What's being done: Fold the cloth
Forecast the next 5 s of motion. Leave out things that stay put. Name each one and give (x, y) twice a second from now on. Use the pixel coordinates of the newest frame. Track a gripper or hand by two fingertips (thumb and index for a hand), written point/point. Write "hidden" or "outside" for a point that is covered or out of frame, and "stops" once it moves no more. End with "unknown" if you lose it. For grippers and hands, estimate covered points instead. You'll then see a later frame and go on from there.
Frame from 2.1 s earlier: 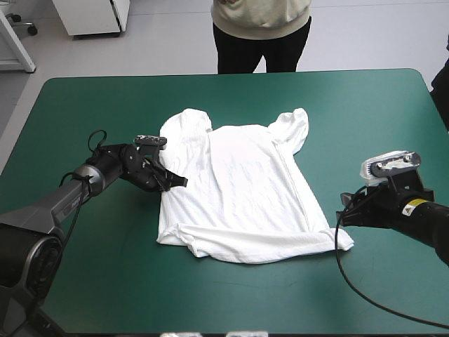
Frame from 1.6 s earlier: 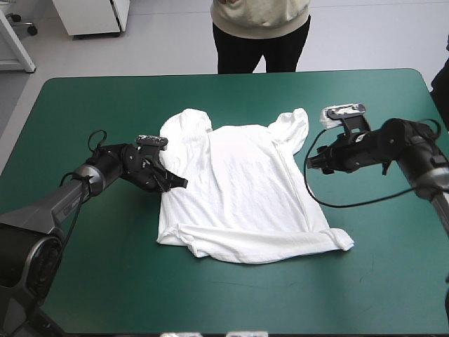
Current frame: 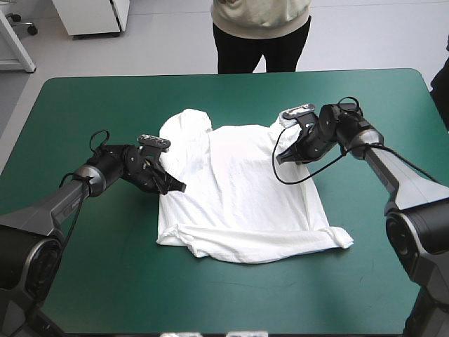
white T-shirt: (242, 190) (236, 168) (214, 129) (223, 112) (231, 94) (236, 97) (236, 128) (236, 158) (237, 182) (238, 193) (238, 194)
left gripper: (167, 177)/(170, 180) (152, 133)/(155, 137) (92, 68)/(96, 72) (104, 56)/(108, 59) (117, 43)/(119, 47) (126, 59)/(129, 63) (133, 113)/(135, 117) (139, 167)/(142, 171) (142, 210)/(145, 214) (141, 223)/(149, 232) (138, 206)/(151, 219)
right gripper: (294, 158)/(297, 154) (299, 129)/(301, 125) (330, 96)/(333, 91) (329, 72)/(332, 67) (329, 48)/(331, 43) (328, 59)/(330, 54) (326, 118)/(328, 114) (324, 176)/(327, 173) (324, 218)/(327, 214) (323, 232)/(331, 223) (326, 231)/(335, 214)

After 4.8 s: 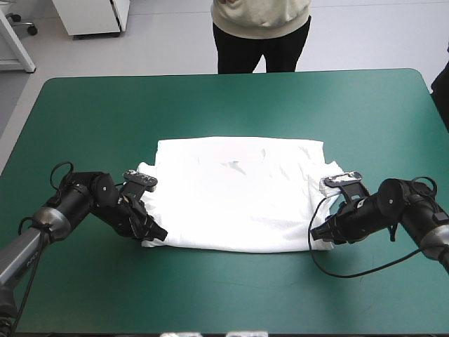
left gripper: (139, 219)/(154, 234) (137, 191)/(148, 204) (137, 181)/(144, 191) (137, 170)/(140, 177) (147, 170)/(149, 175) (158, 172)/(161, 176) (171, 173)/(174, 178) (190, 170)/(194, 184) (165, 149)/(171, 165) (150, 159)/(158, 173) (149, 159)/(157, 174)
right gripper: (321, 237)/(333, 221) (331, 225)/(337, 206) (333, 224)/(339, 205) (334, 224)/(341, 204) (333, 223)/(339, 204) (331, 221)/(337, 203) (330, 219)/(335, 201) (330, 215)/(336, 197) (337, 194)/(342, 180) (333, 180)/(335, 171) (320, 175)/(322, 168)

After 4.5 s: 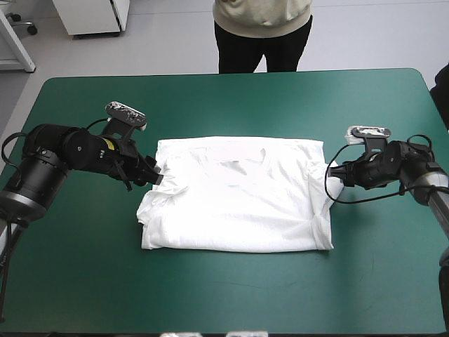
left gripper: (149, 159)/(158, 173) (149, 159)/(157, 174) (148, 160)/(156, 174) (146, 164)/(155, 178) (142, 180)/(151, 194) (138, 195)/(148, 209) (138, 213)/(149, 228) (141, 232)/(152, 248) (150, 235)/(153, 240) stops
right gripper: (333, 180)/(335, 171) (320, 175)/(322, 168) (306, 170)/(308, 165) (298, 169)/(301, 164) (309, 180)/(313, 169) (319, 191)/(326, 174) (326, 207)/(333, 189) (329, 226)/(337, 209) (331, 238)/(340, 221) (322, 241)/(331, 224) (316, 245)/(326, 231)

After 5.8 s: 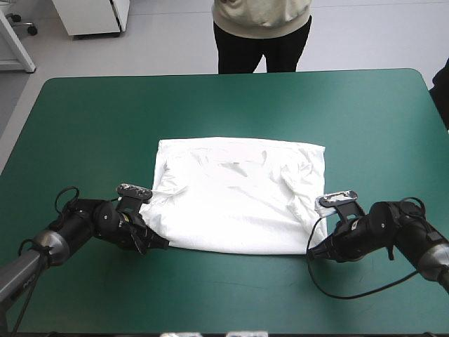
white T-shirt: (236, 196) (237, 208) (239, 194) (238, 185) (238, 182) stops
left gripper: (150, 237)/(153, 241) (129, 235)/(132, 239) (141, 199)/(144, 203) (159, 160)/(161, 163) (160, 152)/(167, 159) (159, 137)/(168, 146) (190, 146)/(197, 155) (213, 162)/(218, 170) (218, 171)/(222, 178) (221, 176)/(225, 183) (221, 176)/(225, 183)
right gripper: (321, 250)/(323, 246) (331, 261)/(334, 257) (333, 222)/(336, 218) (323, 179)/(326, 175) (319, 163)/(324, 156) (331, 153)/(338, 141) (354, 162)/(365, 148) (352, 173)/(362, 161) (333, 180)/(338, 169) (319, 185)/(321, 176) (317, 185)/(318, 180)

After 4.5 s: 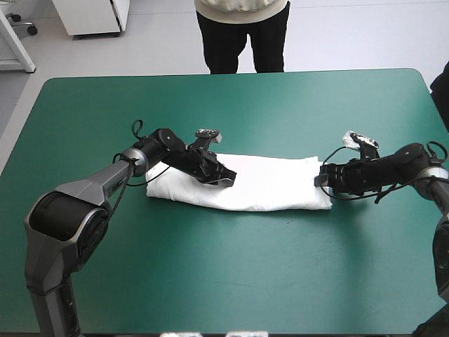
white T-shirt: (238, 180) (238, 181) (238, 181) (237, 180) (227, 178) (213, 175) (199, 175) (189, 177) (188, 178) (188, 178) (195, 179)
left gripper: (221, 176)/(225, 183) (221, 176)/(225, 183) (221, 176)/(225, 183) (221, 176)/(225, 183) (208, 155)/(214, 164) (160, 125)/(168, 136) (111, 112)/(121, 123) stops
right gripper: (319, 185)/(321, 176) (317, 185)/(318, 180) (318, 175)/(320, 171) (315, 170)/(317, 166) (289, 160)/(291, 156) (246, 150)/(248, 146) (186, 154)/(188, 150) (153, 184)/(156, 175) (208, 172)/(211, 160) (238, 173)/(241, 163) (233, 182)/(232, 176)
human hand: outside outside (435, 56)/(422, 50) (437, 68)/(425, 63) (435, 65)/(424, 59) (438, 60)/(428, 55) (444, 58)/(439, 48) (444, 58)/(443, 44) stops

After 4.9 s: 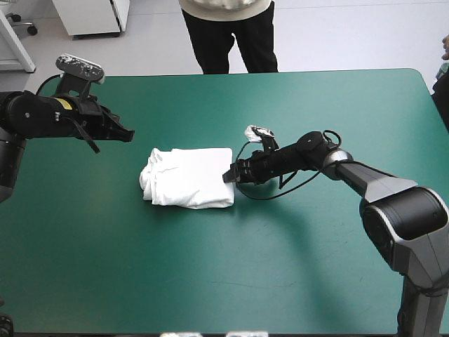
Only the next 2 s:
white T-shirt: (188, 178) (215, 182) (260, 187) (336, 195) (374, 202)
right gripper: (227, 182)/(225, 176) (251, 181)/(251, 176) (292, 183)/(293, 179) (364, 194)/(365, 189) (398, 201)/(400, 195)

